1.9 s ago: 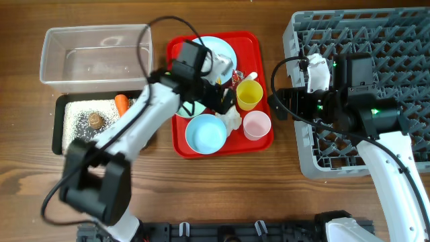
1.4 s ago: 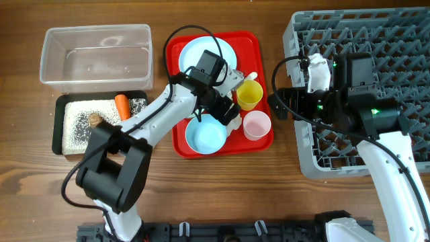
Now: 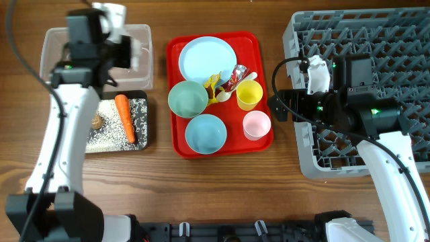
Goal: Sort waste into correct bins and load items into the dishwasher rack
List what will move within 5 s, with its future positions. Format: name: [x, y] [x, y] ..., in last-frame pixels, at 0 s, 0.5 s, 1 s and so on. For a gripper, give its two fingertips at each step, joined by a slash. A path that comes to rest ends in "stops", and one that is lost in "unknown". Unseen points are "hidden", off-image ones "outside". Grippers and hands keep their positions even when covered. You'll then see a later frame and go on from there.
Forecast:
crumpled white napkin: [132, 54] hidden [89, 66] [89, 66] [89, 66] [89, 66] [89, 66] hidden [89, 66] stops
yellow wrapper: [214, 88] [214, 88] [214, 88] [214, 88] [214, 90] [211, 90] hidden [123, 63] stops
robot's left gripper: [120, 41]/[120, 41] [104, 45]/[137, 47] [190, 72]/[213, 83] [214, 82]/[218, 84] [209, 78]/[223, 86] [216, 86]/[216, 86] [205, 47]/[205, 47] [99, 54]/[126, 52] [187, 54]/[214, 66] [222, 67]/[246, 80] [234, 73]/[239, 76]

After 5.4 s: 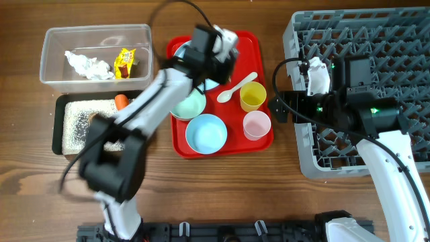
green bowl: [185, 101] [185, 101] [185, 101] [185, 101] [185, 101] [185, 101] [185, 101] [185, 101] [239, 76] [295, 55] [326, 39]
robot's left gripper: [228, 62]/[228, 62] [121, 53]/[123, 53] [111, 53]/[144, 50] [140, 71]/[172, 67] [136, 75]/[168, 63] [108, 75]/[137, 56] stops
robot's right gripper: [269, 105]/[299, 104] [269, 104]/[299, 103] [269, 102]/[299, 101] [268, 93]/[298, 91] [246, 90]/[272, 87] [194, 89]/[216, 83] [196, 100]/[211, 101] [202, 100]/[203, 100] [262, 64]/[262, 64] [324, 63]/[325, 63] [355, 28]/[355, 28]

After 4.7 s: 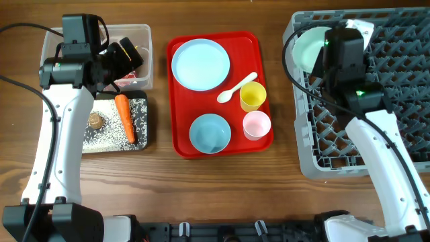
green bowl: [314, 50] [333, 31] [339, 28] [331, 27] [323, 36] [313, 55] stops
blue bowl: [210, 133] [210, 133] [210, 133] [210, 133] [210, 133] [210, 133] [210, 133] [210, 133] [210, 133] [202, 132] [202, 126]
robot's right gripper: [342, 53]/[343, 53] [357, 5]/[357, 5] [343, 18]/[343, 18] [338, 21]/[338, 21] [309, 27]/[316, 22] [284, 26]/[308, 17] [196, 112]/[224, 99] [214, 153]/[228, 155] [217, 145]/[231, 149] [218, 140]/[220, 141] [218, 126]/[218, 126]

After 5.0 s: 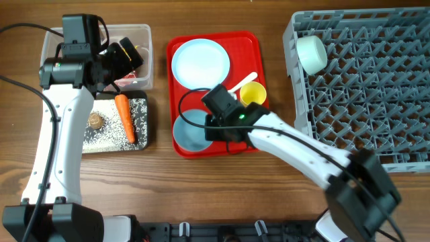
blue bowl: [193, 130] [328, 69] [349, 74] [358, 77] [345, 76] [331, 93] [320, 108] [320, 108] [320, 108] [320, 108] hidden
light blue plate: [201, 65] [201, 65] [201, 65] [201, 65] [201, 65] [201, 65] [201, 65] [201, 65] [201, 65] [201, 65] [203, 55]
robot's right gripper: [216, 129]/[216, 129] [340, 72]/[340, 72] [360, 74]/[360, 74] [367, 72]/[367, 71] [351, 75]/[351, 75] [323, 95]/[343, 87] [295, 81]/[322, 72] [225, 35]/[254, 30] [214, 43]/[233, 45] [216, 57]/[229, 58] [223, 61]/[224, 61]

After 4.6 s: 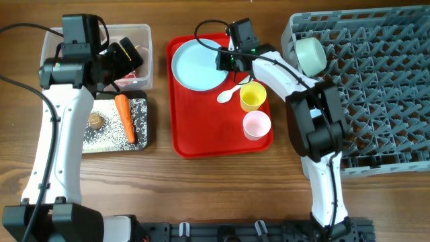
light blue plate: [201, 65] [204, 51] [223, 35] [308, 8] [351, 8] hidden hidden [367, 38] hidden [368, 38] [368, 38]
robot's right gripper: [217, 60]/[228, 61] [223, 61]/[224, 61] [248, 28]/[248, 28] outside [429, 4]/[429, 4] outside [402, 7]/[402, 7] [380, 13]/[420, 1] [261, 47]/[293, 34] [252, 94]/[273, 95] [247, 92]/[268, 93]

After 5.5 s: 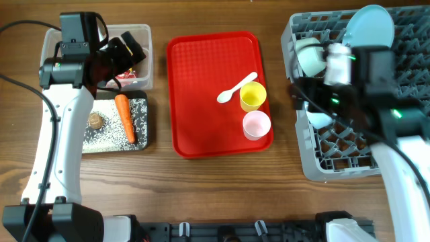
yellow cup: [253, 96] [253, 96] [251, 97] [237, 88] [222, 73] [215, 61] [225, 66] [222, 63] [221, 62] [223, 57] [224, 41]
robot's left gripper: [113, 67]/[141, 48] [227, 80]/[250, 82] [234, 86]/[248, 89] [236, 93]/[236, 93] [201, 65]/[202, 65] [208, 64]/[208, 64] [221, 69]/[221, 69] [219, 65]/[219, 65] [220, 61]/[221, 60] [224, 58]/[224, 58] [223, 46]/[223, 46]
robot's right gripper: [291, 89]/[323, 91] [311, 96]/[346, 102] [310, 97]/[345, 103] [310, 98]/[344, 103] [274, 76]/[297, 70] [241, 77]/[238, 65] [227, 68]/[225, 62] [222, 69]/[221, 61] [219, 70]/[218, 63] [231, 60]/[230, 52] [243, 50]/[242, 45]

